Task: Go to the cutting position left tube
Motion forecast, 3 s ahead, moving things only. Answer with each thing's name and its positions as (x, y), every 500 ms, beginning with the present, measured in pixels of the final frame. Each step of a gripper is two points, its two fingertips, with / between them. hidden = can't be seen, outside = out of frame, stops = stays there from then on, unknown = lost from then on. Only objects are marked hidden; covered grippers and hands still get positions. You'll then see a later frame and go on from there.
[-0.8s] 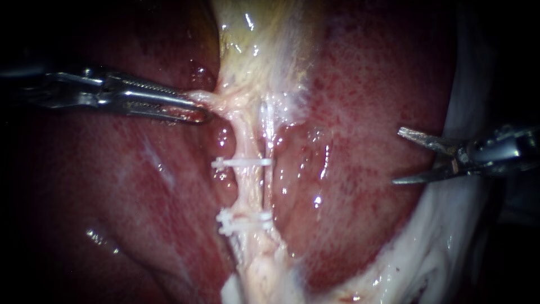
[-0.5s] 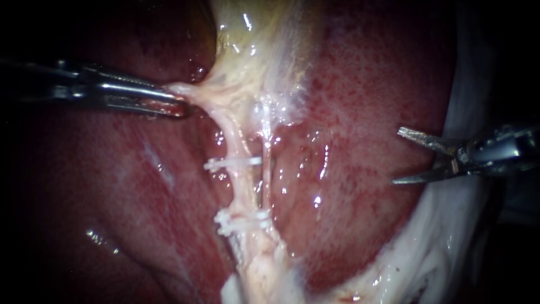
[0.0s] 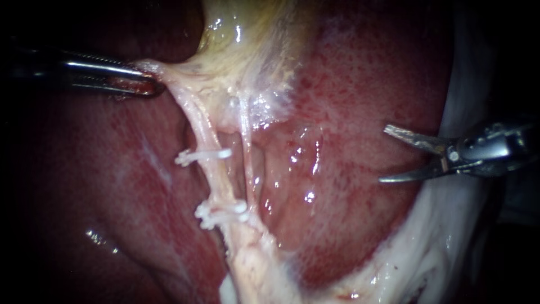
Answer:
right gripper: (386, 128)/(378, 180) (324, 145)/(326, 193) (273, 158)/(277, 204) (242, 170)/(246, 212) (234, 176)/(232, 215) (205, 177)/(202, 215) (175, 179)/(182, 216)

